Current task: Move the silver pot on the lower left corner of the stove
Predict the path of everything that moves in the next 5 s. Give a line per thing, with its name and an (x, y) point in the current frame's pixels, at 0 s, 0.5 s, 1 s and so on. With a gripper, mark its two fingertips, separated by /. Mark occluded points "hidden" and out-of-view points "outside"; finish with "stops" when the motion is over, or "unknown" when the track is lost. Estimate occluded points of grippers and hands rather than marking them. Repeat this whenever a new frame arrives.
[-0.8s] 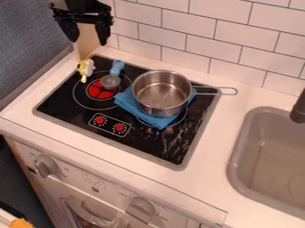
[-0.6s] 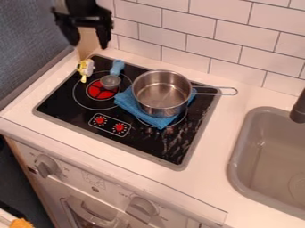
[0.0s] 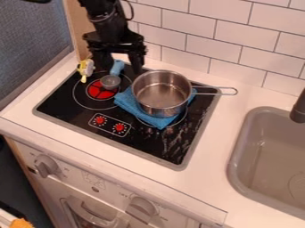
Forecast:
silver pot: (164, 93) (164, 93) (165, 94) (167, 94) (166, 91) (156, 86) (114, 83) (83, 95) (64, 100) (62, 96) (62, 97)
black robot gripper: (107, 71)/(138, 74) (117, 83)/(147, 89) (126, 90)/(150, 96) (134, 90)/(143, 93) (134, 87)/(140, 89) (123, 82)/(129, 84) (82, 83)/(88, 84) (53, 96)/(60, 97) (36, 104)/(43, 104) (35, 104)/(47, 102) (30, 100)/(56, 99)

